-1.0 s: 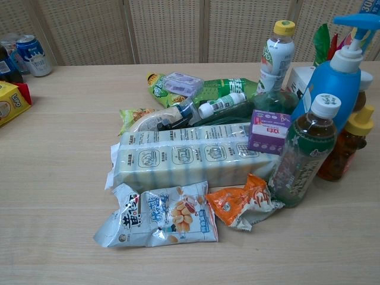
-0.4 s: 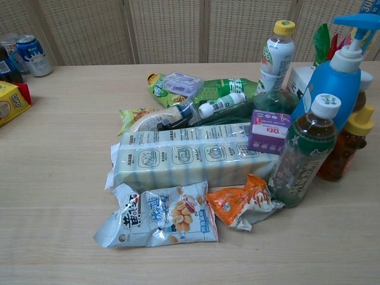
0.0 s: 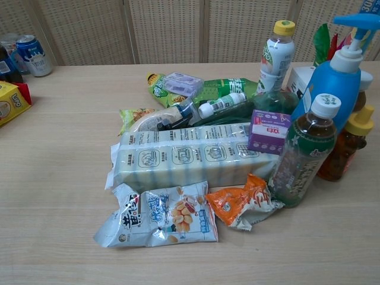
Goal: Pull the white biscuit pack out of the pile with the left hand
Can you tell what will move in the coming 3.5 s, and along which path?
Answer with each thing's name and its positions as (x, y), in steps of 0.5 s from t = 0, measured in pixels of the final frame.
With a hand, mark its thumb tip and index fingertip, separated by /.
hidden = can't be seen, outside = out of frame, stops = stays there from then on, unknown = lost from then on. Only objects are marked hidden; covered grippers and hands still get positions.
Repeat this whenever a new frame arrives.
white biscuit pack: (194, 156) (194, 156) (194, 156) (193, 154) (170, 151) (126, 128) (114, 84) (165, 27)
purple box: (269, 132) (269, 132) (269, 132) (266, 132) (244, 133) (215, 140) (226, 160) (229, 167)
green soda bottle: (224, 91) (224, 91) (224, 91) (225, 90) (224, 86) (223, 77) (221, 68) (219, 62)
dark green spray bottle: (239, 115) (239, 115) (239, 115) (240, 114) (240, 114) (242, 117) (241, 120) (239, 124)
small white bottle with green label: (222, 105) (222, 105) (222, 105) (224, 104) (224, 103) (224, 103) (224, 103) (222, 113)
left robot hand: outside (84, 171)/(112, 121) (109, 177)/(132, 128) (121, 175)/(139, 129) (95, 159)/(113, 121) (49, 131)/(72, 101) outside outside

